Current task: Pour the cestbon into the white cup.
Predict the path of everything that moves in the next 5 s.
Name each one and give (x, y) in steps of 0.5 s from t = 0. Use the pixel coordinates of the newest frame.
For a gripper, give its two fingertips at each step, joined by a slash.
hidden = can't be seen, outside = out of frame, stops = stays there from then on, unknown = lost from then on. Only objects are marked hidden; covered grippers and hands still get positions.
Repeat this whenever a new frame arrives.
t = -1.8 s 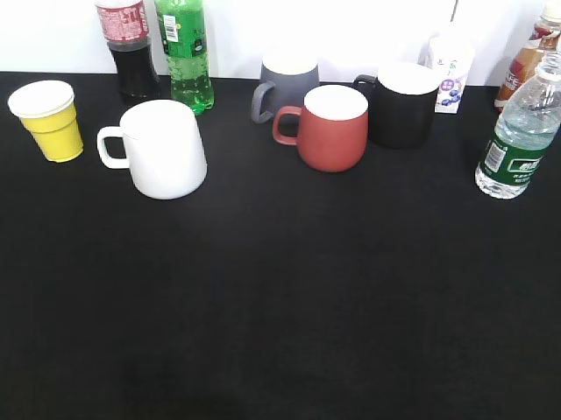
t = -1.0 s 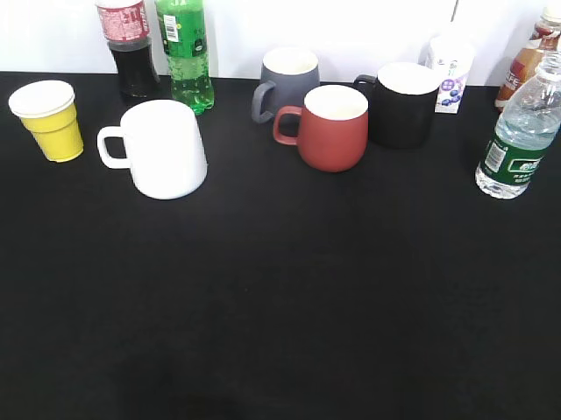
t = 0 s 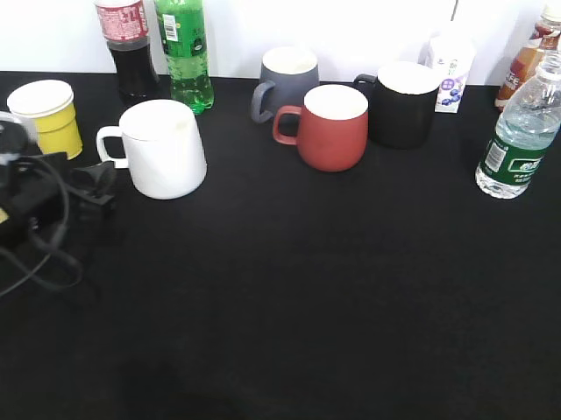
white mug: (159, 149) (159, 149) (169, 153) (187, 157) (212, 163) (238, 169) (247, 171) (248, 171) (256, 192) (422, 209) (447, 193)
clear water bottle with green label: (522, 129) (522, 129) (522, 129) (522, 129) (522, 129) (522, 129) (522, 128) (523, 127) (515, 104) (524, 56) (525, 44)
robot's left gripper: (64, 162)/(105, 167) (75, 140)/(113, 145) (133, 130)/(137, 131) (208, 115)/(211, 117) (220, 120)/(224, 122) (217, 117)/(220, 119) (217, 117)/(220, 119) (217, 117)/(220, 119) (231, 132)/(234, 134) (392, 130)/(395, 134) (403, 127)/(407, 130)
robot's right gripper: outside outside outside outside outside outside (511, 158)/outside (491, 140)/(528, 137) (479, 112)/(513, 105) (480, 62)/(516, 13) (486, 58)/outside

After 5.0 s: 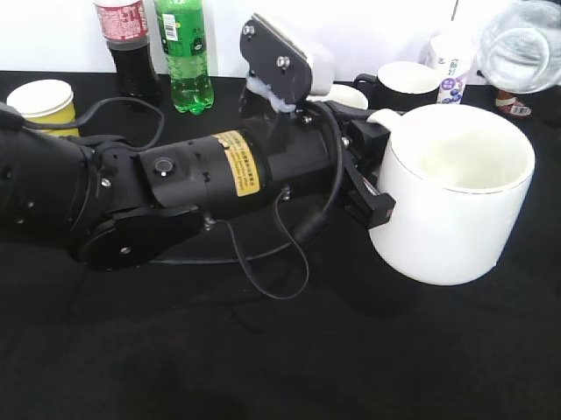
white mug: (447, 193) (447, 196) (447, 198) (447, 201) (447, 204) (295, 133) (202, 107) (202, 134) stops
clear water bottle with green label: (525, 44) (526, 42) (527, 39) (530, 31) (534, 19) (538, 44) (541, 62) (538, 71) (530, 97) (523, 106) (522, 107)
robot's left gripper: (403, 127)/(407, 130) (403, 128)/(407, 130) (403, 130)/(407, 132) (403, 132)/(407, 135) (405, 135)/(409, 138) (286, 52)/(289, 54) (140, 72)/(144, 73) (162, 110)/(176, 112) (123, 114)/(150, 121) (140, 104)/(167, 115) (117, 134)/(145, 145)
robot's right gripper: (486, 58)/outside (502, 37)/outside (515, 19)/outside (513, 5)/outside (514, 2)/outside (500, 31)/(536, 12) (512, 54)/(550, 42) (518, 46)/(555, 38) (520, 83)/(558, 79) (485, 128)/(528, 126) (519, 149)/outside

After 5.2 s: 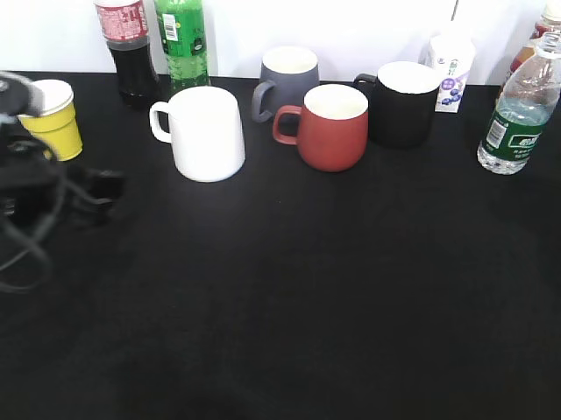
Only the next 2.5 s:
robot's left gripper: (90, 175)/(119, 182) outside outside stops
robot's right gripper: (559, 154)/outside outside stops

